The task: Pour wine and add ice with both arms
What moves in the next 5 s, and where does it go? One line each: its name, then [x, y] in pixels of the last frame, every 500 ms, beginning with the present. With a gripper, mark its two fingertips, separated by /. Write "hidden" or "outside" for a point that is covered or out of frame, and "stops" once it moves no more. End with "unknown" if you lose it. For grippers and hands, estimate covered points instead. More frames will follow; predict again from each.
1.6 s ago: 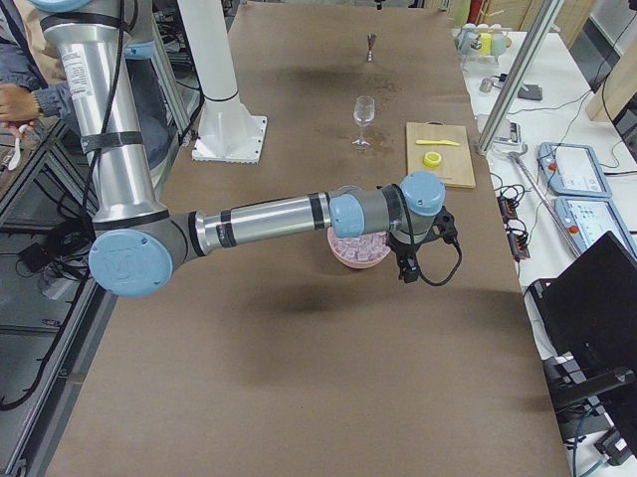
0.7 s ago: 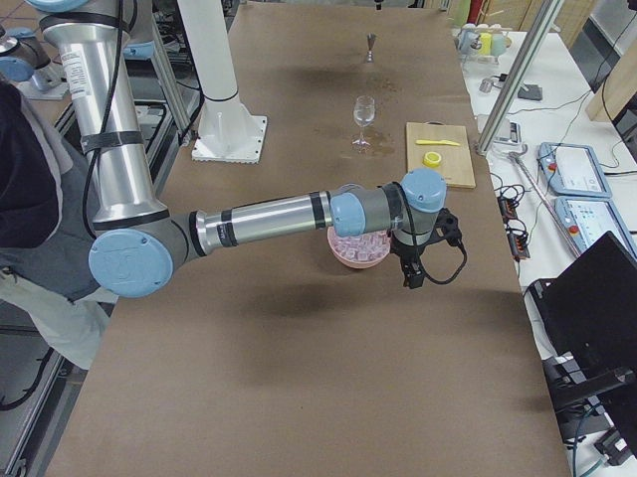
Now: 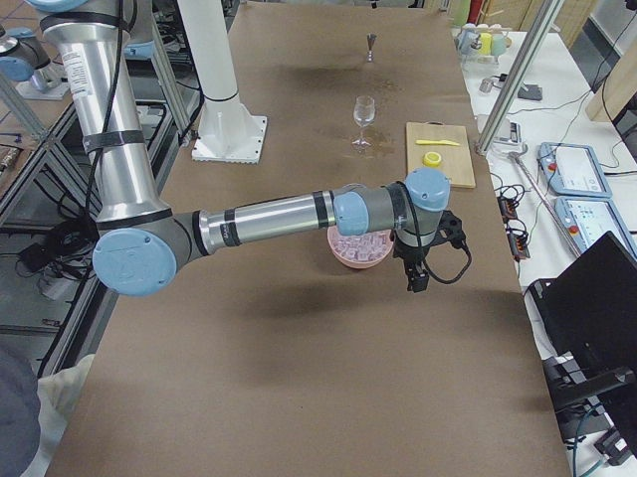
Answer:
robot's left gripper: [373, 7]/[370, 14] [372, 6]/[369, 12] [371, 5]/[367, 11] [372, 9]/[367, 14] [374, 15]/[370, 21] [368, 13]/[365, 18] [368, 15]/[364, 20] [371, 15]/[366, 19] [373, 18]/[368, 23] [371, 23]/[365, 30] [368, 26]/[362, 33]
robot's right gripper: [398, 259]/[411, 289] [396, 262]/[410, 292] [393, 262]/[406, 292] [394, 248]/[406, 279] [394, 226]/[403, 257] [397, 223]/[407, 254] [399, 222]/[408, 253] [397, 223]/[407, 254] [398, 222]/[407, 253] [398, 219]/[406, 250] [396, 218]/[404, 249]

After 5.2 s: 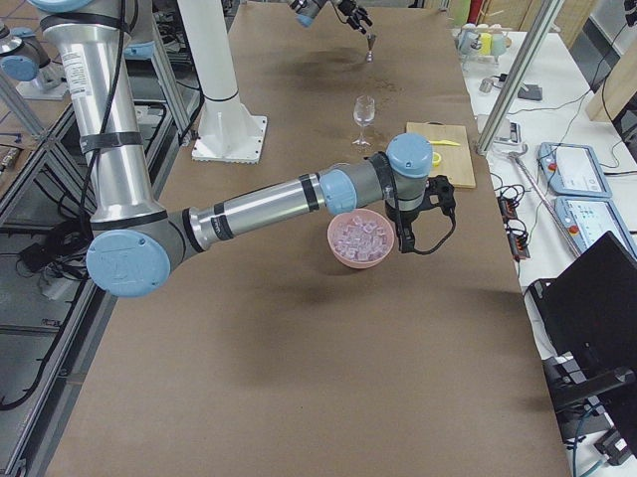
steel jigger: [370, 47] [370, 47] [370, 47] [371, 47] [371, 48] [372, 48] [377, 46] [383, 43] [384, 53] [379, 61] [373, 69]
robot's left gripper: [367, 31]/[361, 38] [366, 37]/[361, 44] [370, 45]/[365, 54] [371, 51]/[366, 60] [369, 54]/[367, 59] [370, 56]/[369, 59] [375, 58]/[374, 60] [383, 51]/[382, 53] [384, 61]/[382, 65] [378, 76]/[376, 81] [373, 80]/[370, 85]

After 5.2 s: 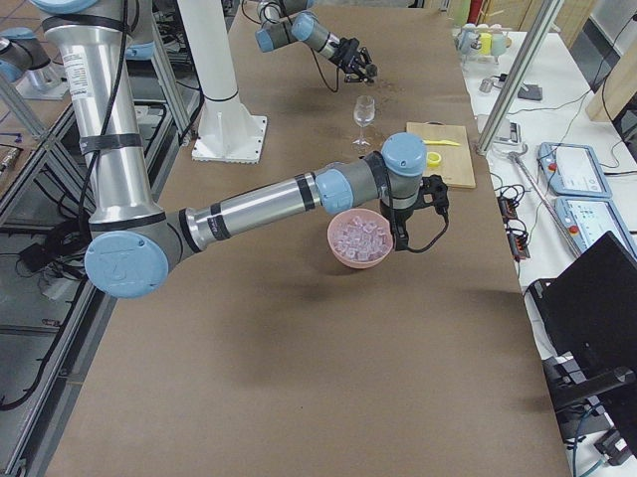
steel jigger: [370, 72] [370, 75] [370, 77] [368, 77] [368, 76] [367, 74] [366, 73] [370, 67] [379, 59] [387, 50] [384, 45]
robot's left gripper: [373, 80]/[370, 85] [374, 81]/[371, 86] [373, 82]/[370, 86] [372, 80]/[368, 85] [371, 77]/[367, 82] [370, 76]/[366, 80] [370, 71]/[366, 75] [373, 71]/[370, 76] [383, 66]/[381, 71] [388, 58]/[386, 61] [383, 50]/[382, 53]

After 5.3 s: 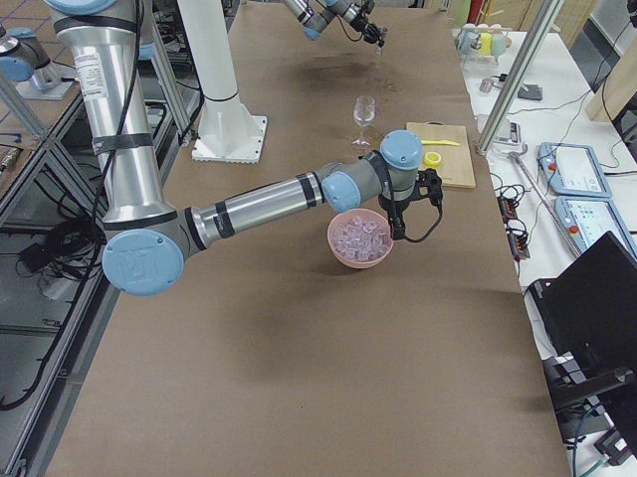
clear ice cube: [361, 237] [361, 237] [361, 237] [361, 237] [361, 237] [361, 237] [361, 237] [362, 236] [363, 235] [365, 228] [370, 202]
robot's left gripper: [379, 49]/[378, 51] [377, 50]/[377, 52] [377, 48]/[375, 53] [376, 43]/[372, 53] [376, 28]/[373, 35] [376, 6]/[376, 11] stops
robot's right gripper: [388, 208]/[394, 237] [387, 209]/[394, 237] [387, 210]/[394, 238] [386, 210]/[393, 238] [383, 212]/[390, 239] [368, 217]/[373, 242] [353, 218]/[357, 241] [353, 228]/[356, 246] [353, 233]/[356, 244] [361, 221]/[362, 228] [366, 199]/[367, 205]

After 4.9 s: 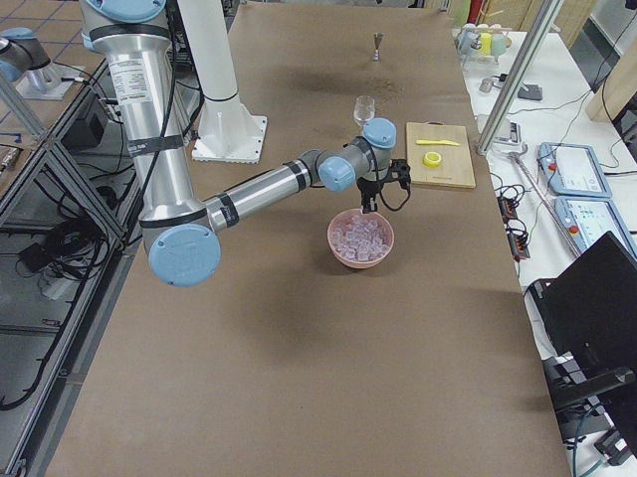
clear ice cube: [370, 213] [367, 156] [363, 99] [364, 95] [365, 92] [365, 97] [364, 106] [364, 111] [364, 115] stops
robot's left gripper: [375, 3]/[376, 8] [375, 3]/[375, 9] [373, 4]/[374, 9] [373, 4]/[374, 9] [373, 4]/[373, 9] [372, 4]/[373, 9] [372, 4]/[373, 10] [372, 5]/[373, 10] outside/[369, 6] outside outside
robot's right gripper: [365, 205]/[366, 212] [366, 146]/[366, 152] [366, 97]/[364, 102] [366, 87]/[365, 92] [367, 87]/[366, 92] [370, 81]/[365, 96] [371, 86]/[366, 106] [380, 152]/[382, 176] [385, 247]/[398, 277] [386, 278]/[401, 310] [384, 280]/[398, 313]

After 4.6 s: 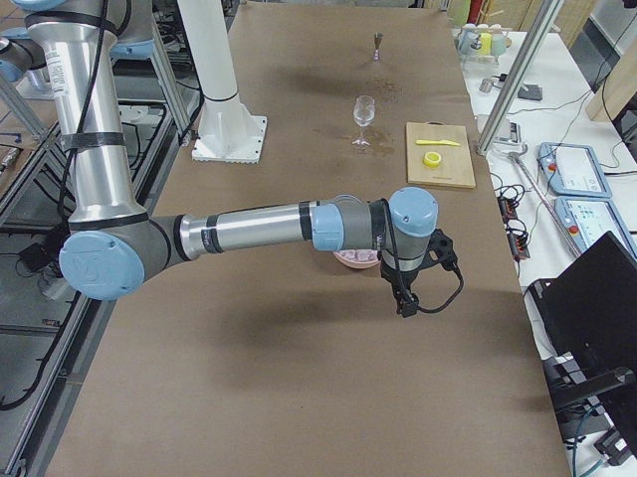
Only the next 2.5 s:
robot's right gripper: [386, 278]/[401, 312] [383, 280]/[396, 314] [382, 276]/[396, 310] [382, 273]/[396, 306] [384, 267]/[399, 300] [384, 263]/[399, 296]

